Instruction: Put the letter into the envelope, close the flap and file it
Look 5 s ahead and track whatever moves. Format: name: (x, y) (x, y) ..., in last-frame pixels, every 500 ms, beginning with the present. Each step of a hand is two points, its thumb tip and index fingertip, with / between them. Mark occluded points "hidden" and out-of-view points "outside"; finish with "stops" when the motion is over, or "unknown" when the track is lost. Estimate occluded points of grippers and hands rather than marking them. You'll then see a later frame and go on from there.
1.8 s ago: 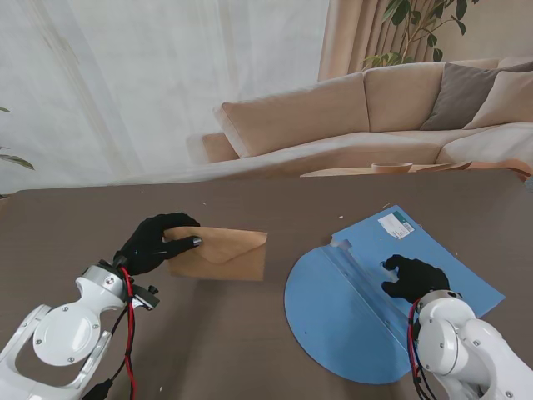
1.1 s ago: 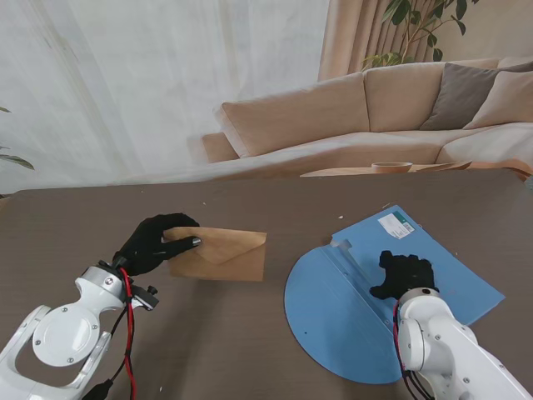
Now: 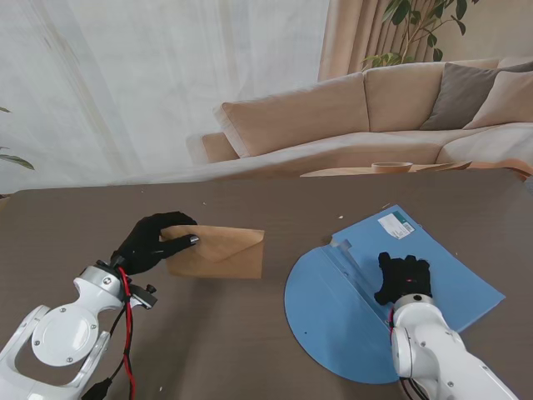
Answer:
brown paper envelope: (214, 252) (213, 251) (215, 253) (223, 265) (248, 269) (278, 270) (297, 271) (316, 273) (314, 266) (323, 262) (328, 264)
blue expanding file folder: (386, 295) (386, 295) (383, 294) (372, 295) (353, 298) (334, 301) (329, 302) (323, 303) stops
left robot hand: (197, 239)/(197, 224) (197, 238)/(196, 223) (199, 240)/(198, 226) (209, 251)/(210, 237) (233, 256)/(236, 244) (261, 259)/(266, 248) (281, 257)/(287, 248) (301, 256)/(307, 249) (296, 252)/(303, 247) (301, 249)/(309, 244) (306, 253)/(313, 248)
right robot hand: (376, 296)/(381, 264) (379, 295)/(383, 263) (380, 285)/(384, 255) (377, 271)/(380, 247) (365, 262)/(367, 241) (352, 257)/(354, 238) (348, 257)/(350, 238) (344, 258)/(346, 239) stops

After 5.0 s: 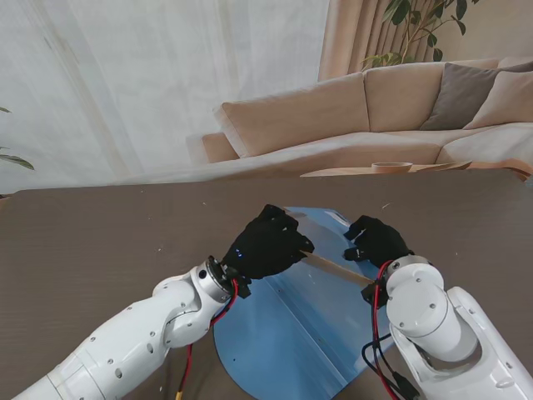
brown paper envelope: (328, 264) (316, 268) (320, 268) (334, 277) (346, 284) stops
left robot hand: (306, 253)/(313, 248) (298, 255)/(306, 250) (303, 258)/(310, 252) (321, 276)/(328, 271) (332, 290)/(341, 286) (324, 292)/(334, 284) (317, 295)/(328, 282) (293, 292)/(304, 268) (251, 276)/(261, 250) (230, 270)/(239, 242) (223, 269)/(231, 236)
right robot hand: (345, 254)/(346, 236) (343, 254)/(345, 236) (339, 254)/(341, 236) (338, 254)/(339, 236) (339, 254)/(340, 236) (339, 255)/(340, 236) (340, 255)/(340, 237) (337, 258)/(337, 239) (326, 275)/(327, 251) (313, 284)/(322, 257) (304, 274)/(316, 244)

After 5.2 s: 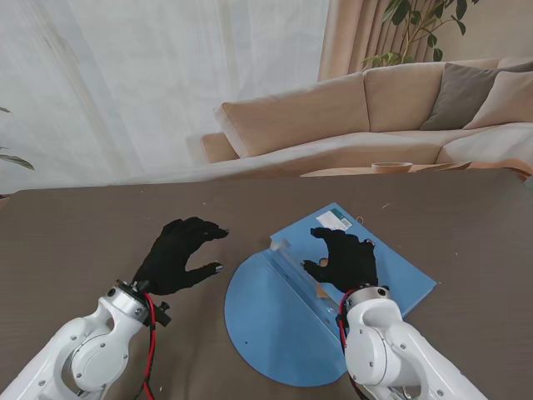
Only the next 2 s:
left robot hand: (222, 267)/(228, 233) (199, 290)/(205, 250) (192, 293)/(197, 251) (192, 288)/(196, 248) (192, 283)/(197, 245)
right robot hand: (303, 264)/(311, 231) (264, 266)/(264, 227) (246, 273)/(244, 234) (242, 277)/(240, 236) (240, 278)/(237, 237)

